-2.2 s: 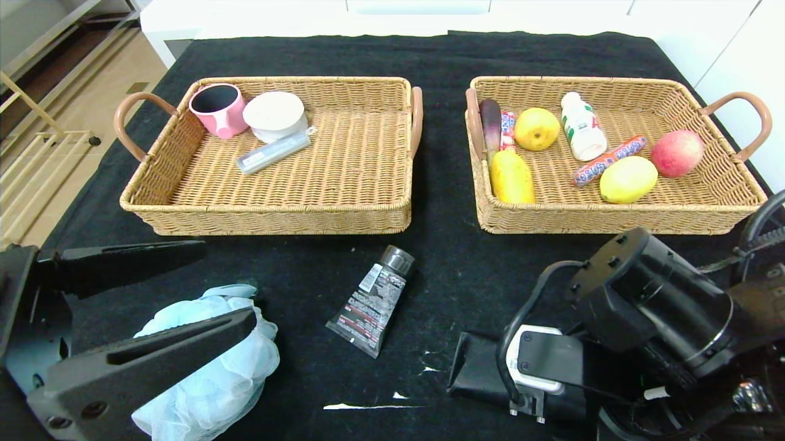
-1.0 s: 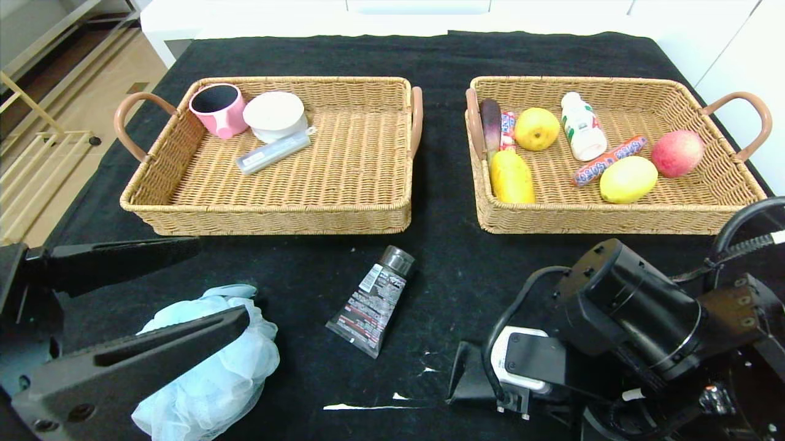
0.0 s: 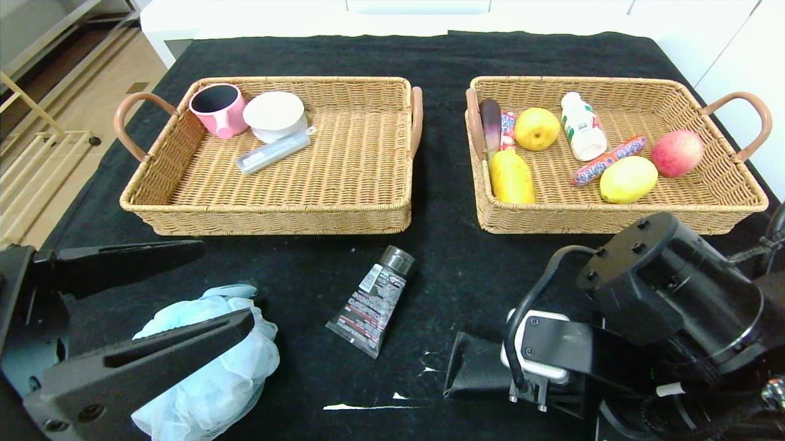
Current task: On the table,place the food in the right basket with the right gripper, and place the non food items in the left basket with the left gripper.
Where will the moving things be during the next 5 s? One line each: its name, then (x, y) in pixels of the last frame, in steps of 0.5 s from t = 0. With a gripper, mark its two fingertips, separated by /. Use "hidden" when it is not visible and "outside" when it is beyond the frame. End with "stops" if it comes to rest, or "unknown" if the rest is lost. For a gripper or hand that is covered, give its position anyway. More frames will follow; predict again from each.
black glasses case: (529, 375) (482, 350) (437, 326) (433, 288) (443, 281) (431, 298) stops
robot's left gripper: (214, 250)/(261, 324) (214, 249)/(260, 322) (212, 248)/(259, 321) (217, 252)/(264, 324) (220, 254)/(267, 327) (220, 254)/(267, 326) (220, 255)/(268, 327) (220, 254)/(268, 325) (225, 257)/(279, 321) (221, 241)/(284, 298) (216, 244)/(283, 295)
robot's right gripper: (559, 406)/(562, 375) (510, 373)/(525, 352) (450, 347)/(472, 339) (439, 308)/(460, 311) (444, 299)/(464, 305) (435, 295)/(472, 307) (426, 293)/(485, 311) (445, 339)/(508, 321) (541, 380)/(568, 317) (622, 429)/(618, 332) (670, 413)/(669, 320)

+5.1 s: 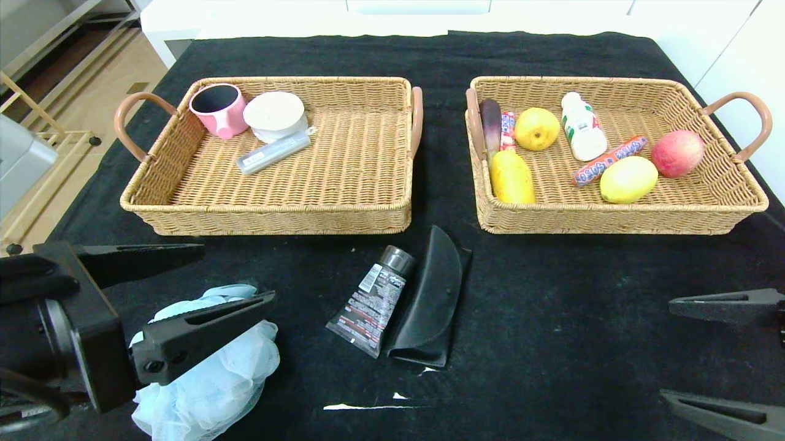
light blue bath sponge: (206, 364) (206, 364) (206, 364) (207, 364) (213, 365) (217, 366) (221, 367) (223, 369) (224, 370) (223, 369) (202, 330)
robot's left gripper: (215, 248)/(281, 299) (187, 273)/(255, 325) (128, 301)/(204, 350) (150, 313)/(227, 351) (173, 339)/(245, 377) (189, 347)/(257, 384) (211, 357)/(243, 375) (216, 362)/(241, 377) (219, 363)/(244, 378) (217, 363)/(242, 377) (202, 355)/(228, 368)
robot's right gripper: (671, 405)/(672, 316) (677, 410)/(679, 324) (678, 411)/(680, 326) (677, 419)/(678, 331) (677, 425)/(677, 335) (674, 425)/(674, 336) (672, 431)/(671, 340) (668, 433)/(667, 343) (671, 434)/(669, 342) (671, 420)/(672, 331) (670, 413)/(673, 328)

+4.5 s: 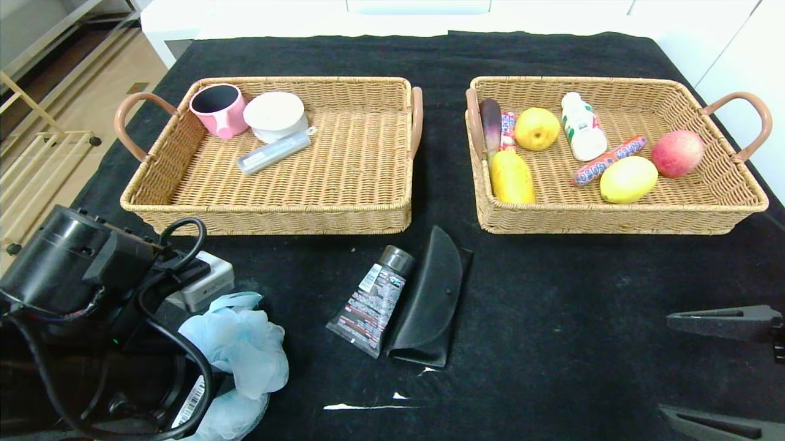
light blue bath sponge: (223, 369) (200, 327) (178, 286) (171, 242) (227, 189) (274, 155) (302, 143) (314, 158) stops
robot's left gripper: (217, 363)/(242, 376) (201, 354)/(226, 367) (166, 300)/(194, 312) (153, 226)/(180, 234) (217, 165)/(227, 167) (268, 139)/(276, 140) (296, 121)/(304, 122) (286, 119)/(324, 124) (275, 118)/(331, 127) (275, 139)/(342, 153) (294, 216)/(365, 243)
robot's right gripper: (671, 419)/(672, 330) (670, 414)/(673, 328) (665, 391)/(673, 313) (655, 364)/(666, 298) (649, 352)/(661, 291) (646, 354)/(658, 293) (646, 355)/(658, 294) (647, 353)/(659, 293) (647, 354)/(659, 293) (646, 357)/(657, 296) (643, 362)/(654, 300)

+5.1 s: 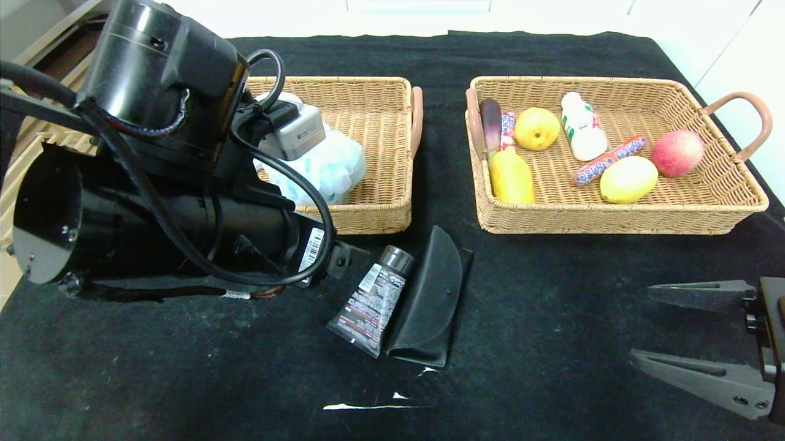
robot's left gripper: (297, 222)/(367, 250) (315, 232)/(386, 259) (334, 239)/(403, 264) (346, 256)/(415, 278) (346, 260)/(414, 283) (345, 259)/(413, 282) (344, 260)/(412, 282) (346, 262)/(412, 284) (346, 262)/(412, 283) (355, 267)/(405, 284) (366, 274)/(393, 283)

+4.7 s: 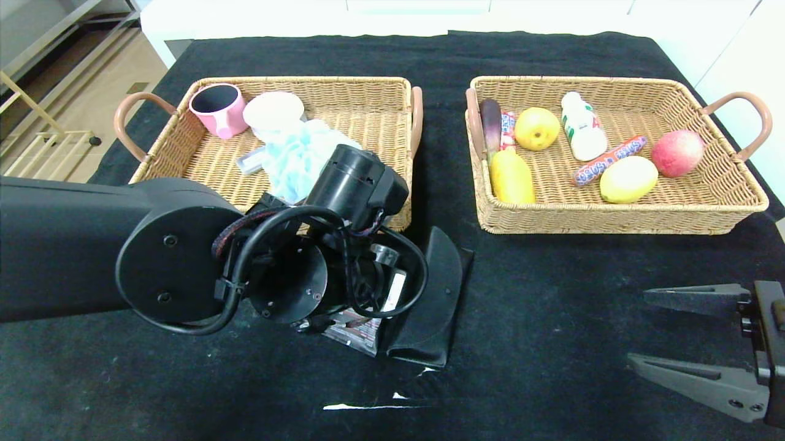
black cosmetic tube: (365, 303) (365, 303) (364, 303) (362, 301) (328, 281) (272, 224) (240, 170) (236, 130) (255, 130) (277, 132) (298, 135)
robot's left gripper: (361, 271)/(398, 284) (366, 275)/(393, 284) (370, 277)/(396, 287) (365, 270)/(392, 280) (333, 251)/(362, 259) (277, 197)/(307, 202) (242, 143)/(273, 148) (238, 105)/(267, 108) (233, 96)/(261, 99) (230, 101)/(257, 105) (221, 101)/(270, 108)

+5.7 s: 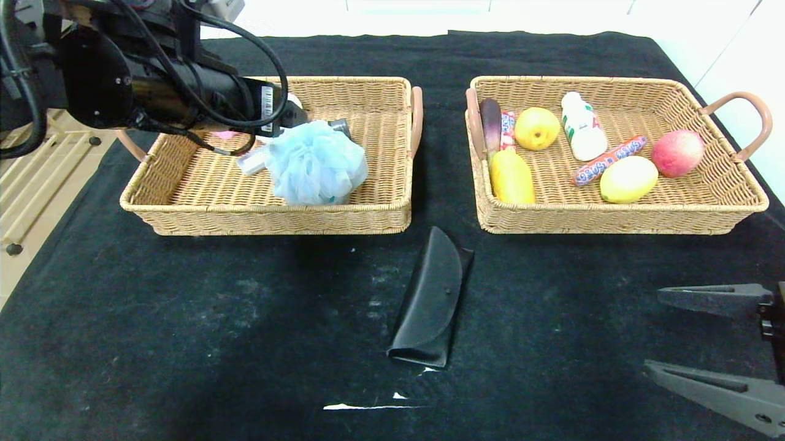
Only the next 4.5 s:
robot's left gripper: (241, 102)/(307, 114) (299, 135)/(373, 150) (364, 165)/(443, 186) (400, 216)/(476, 242) (411, 237)/(484, 263) (409, 249)/(481, 274) (409, 254)/(480, 279) (405, 264)/(474, 288) (407, 271)/(474, 297) (404, 273)/(471, 298)
robot's right gripper: (656, 374)/(663, 303) (658, 373)/(665, 302) (661, 370)/(669, 299) (668, 368)/(675, 296) (669, 367)/(676, 295) (665, 367)/(672, 296) (662, 357)/(672, 291) stops

